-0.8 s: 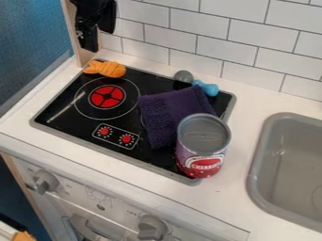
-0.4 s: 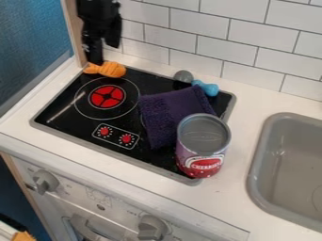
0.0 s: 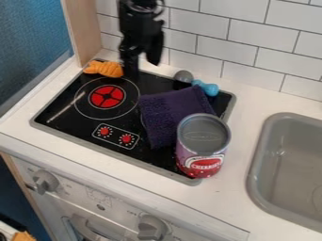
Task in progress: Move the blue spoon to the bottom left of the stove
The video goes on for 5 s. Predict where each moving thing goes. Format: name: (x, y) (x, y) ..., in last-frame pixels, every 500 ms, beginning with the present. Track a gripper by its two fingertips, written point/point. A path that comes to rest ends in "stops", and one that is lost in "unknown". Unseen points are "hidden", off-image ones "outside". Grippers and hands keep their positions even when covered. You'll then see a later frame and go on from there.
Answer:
blue-handled spoon with grey bowl: (197, 84) (197, 84) (197, 84) (193, 82) (192, 80) (180, 58) (146, 49) (88, 63) (70, 84) (66, 96) (67, 99)
black robot gripper: (132, 80)/(154, 64) (166, 78)/(192, 63) (177, 88)/(204, 74) (184, 90)/(202, 82) (186, 90)/(199, 82) (174, 68)/(186, 60) (142, 60)/(151, 50) (88, 73)/(88, 62) (75, 93)/(69, 84) (73, 104)/(64, 95) (73, 100)/(57, 88)

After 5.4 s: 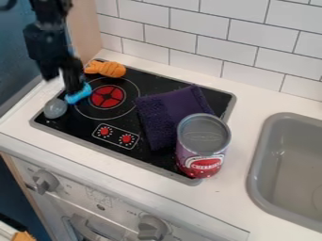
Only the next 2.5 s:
black robot gripper: (73, 94)/(50, 80) (75, 71)/(49, 55) stops

